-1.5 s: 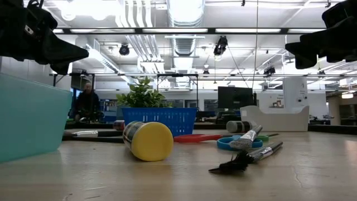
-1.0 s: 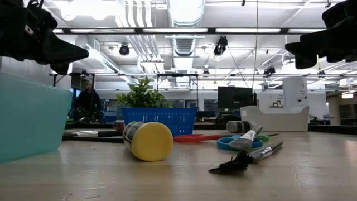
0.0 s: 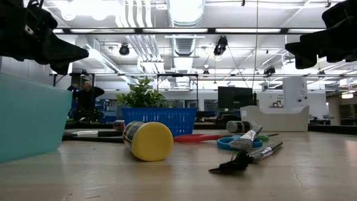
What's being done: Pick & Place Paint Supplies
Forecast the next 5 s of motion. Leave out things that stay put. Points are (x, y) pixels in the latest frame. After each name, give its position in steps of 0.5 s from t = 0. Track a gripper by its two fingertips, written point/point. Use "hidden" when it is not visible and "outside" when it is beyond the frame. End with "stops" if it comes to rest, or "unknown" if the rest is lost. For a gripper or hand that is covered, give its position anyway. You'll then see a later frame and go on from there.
red paint bottle with white cap: hidden hidden hidden hidden hidden hidden hidden hidden hidden (349, 131) (331, 131)
robot's left gripper: (88, 55)/(86, 53) (89, 51)/(88, 49) (89, 20)/(88, 18) outside outside outside outside outside outside outside outside
robot's right gripper: (299, 40)/(285, 48) (299, 20)/(285, 32) (297, 7)/(284, 20) outside (260, 29)/(263, 36) (339, 79)/(329, 76) outside outside outside outside (338, 88)/(338, 88)

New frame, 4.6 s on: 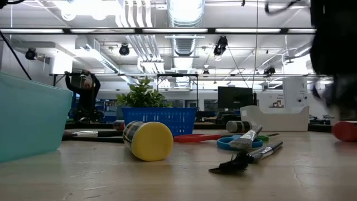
red paint bottle with white cap: (349, 131) (326, 131) (304, 130) (282, 130) (283, 130) (295, 131) (298, 131) (310, 131) (323, 131) (330, 131) (327, 131)
robot's right gripper: outside (320, 80)/(320, 80) (293, 95)/(306, 95) (265, 112)/(284, 116) (269, 135)/(287, 133) (274, 125)/(292, 124) (303, 105)/(325, 111) (285, 111)/(309, 115) (290, 131)/(314, 132) (329, 143)/(353, 142) (339, 141)/outside

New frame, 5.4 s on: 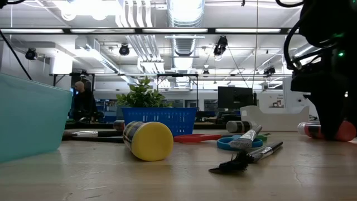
red paint bottle with white cap: (328, 131) (326, 131) (310, 109) hidden hidden hidden hidden hidden hidden hidden hidden
robot's right gripper: (330, 139)/(355, 138) (326, 141)/(343, 139) (315, 115)/(321, 117) (277, 2)/(277, 17) outside outside outside outside outside outside outside

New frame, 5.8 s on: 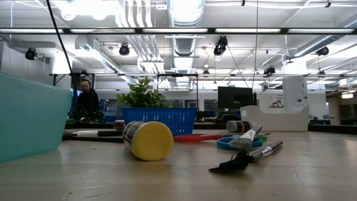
red paint bottle with white cap: hidden hidden hidden hidden hidden hidden hidden hidden (169, 55) (157, 91) (152, 102)
robot's left gripper: outside outside outside outside outside outside outside outside (164, 42)/(164, 41) (154, 77)/(155, 76) (150, 86)/(151, 86)
robot's right gripper: outside outside outside outside outside outside outside outside outside (313, 10)/(303, 26) (320, 11)/(308, 27)

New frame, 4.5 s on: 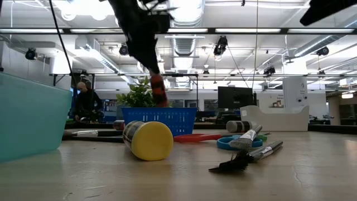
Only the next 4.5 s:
red paint bottle with white cap: (158, 90) (152, 102) (151, 103) (148, 108) (147, 112) stops
robot's left gripper: (154, 75)/(156, 74) (150, 86)/(151, 86) (150, 88)/(152, 87) (148, 94)/(150, 93) (147, 98)/(150, 97) (150, 93)/(152, 93) (131, 88)/(130, 85) (127, 103)/(119, 108) (135, 102)/(128, 107) (135, 106)/(128, 111)
robot's right gripper: (313, 7)/(303, 24) (320, 11)/(308, 28) (322, 6)/(309, 25) (322, 3)/(308, 23) (322, 2)/(308, 23) (322, 2)/(308, 23) (322, 2)/(308, 23) (326, 0)/(310, 22) outside/(311, 21) outside/(312, 20)

